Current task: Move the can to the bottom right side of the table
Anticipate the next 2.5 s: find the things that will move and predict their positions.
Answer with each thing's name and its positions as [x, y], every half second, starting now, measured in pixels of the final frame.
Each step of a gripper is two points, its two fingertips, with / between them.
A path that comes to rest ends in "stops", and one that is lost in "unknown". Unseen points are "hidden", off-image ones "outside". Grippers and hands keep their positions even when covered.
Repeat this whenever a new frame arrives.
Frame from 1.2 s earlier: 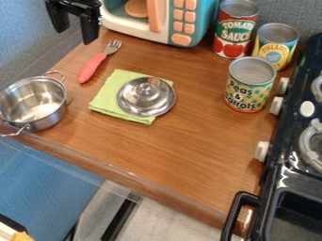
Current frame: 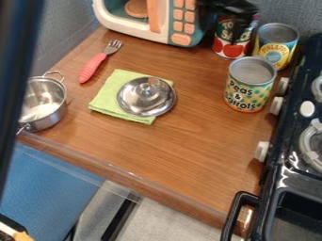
peas and carrots can: [250, 84] [250, 84] [246, 89] [228, 110] [208, 130] [194, 146]
black robot gripper: [205, 29]/[237, 42] [240, 45]/[270, 62] [244, 64]/[275, 85] [225, 81]/[258, 104] [208, 94]/[240, 119] [196, 103]/[226, 130]

